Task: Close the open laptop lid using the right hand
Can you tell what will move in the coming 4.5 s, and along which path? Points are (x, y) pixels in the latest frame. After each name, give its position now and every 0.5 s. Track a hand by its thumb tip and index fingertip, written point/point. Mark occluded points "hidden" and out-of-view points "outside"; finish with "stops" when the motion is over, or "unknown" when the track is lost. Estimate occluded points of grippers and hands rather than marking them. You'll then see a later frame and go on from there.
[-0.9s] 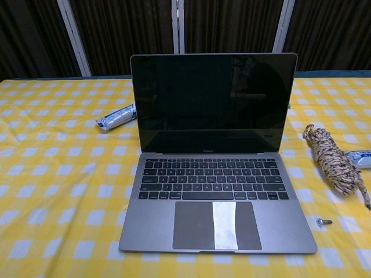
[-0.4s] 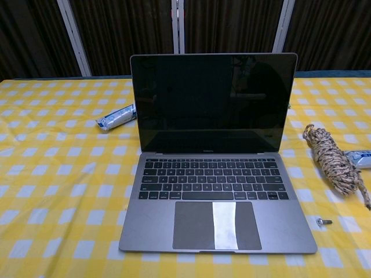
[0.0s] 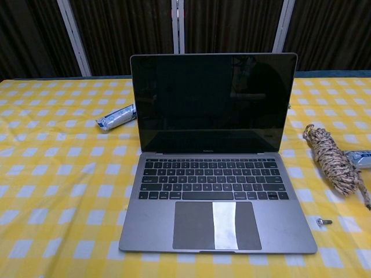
gray laptop: (215, 155) (215, 155) (215, 155) (215, 155) (215, 160) (216, 189) (216, 198) (215, 203) stops
right robot hand: outside (307, 17)/(261, 32) (273, 34)/(234, 42) (258, 41)/(222, 50) (259, 46)/(215, 63) (268, 93)/(213, 111) (282, 149)/(227, 162) (298, 196)/(244, 205) (300, 186)/(244, 191) (356, 46)/(310, 57)

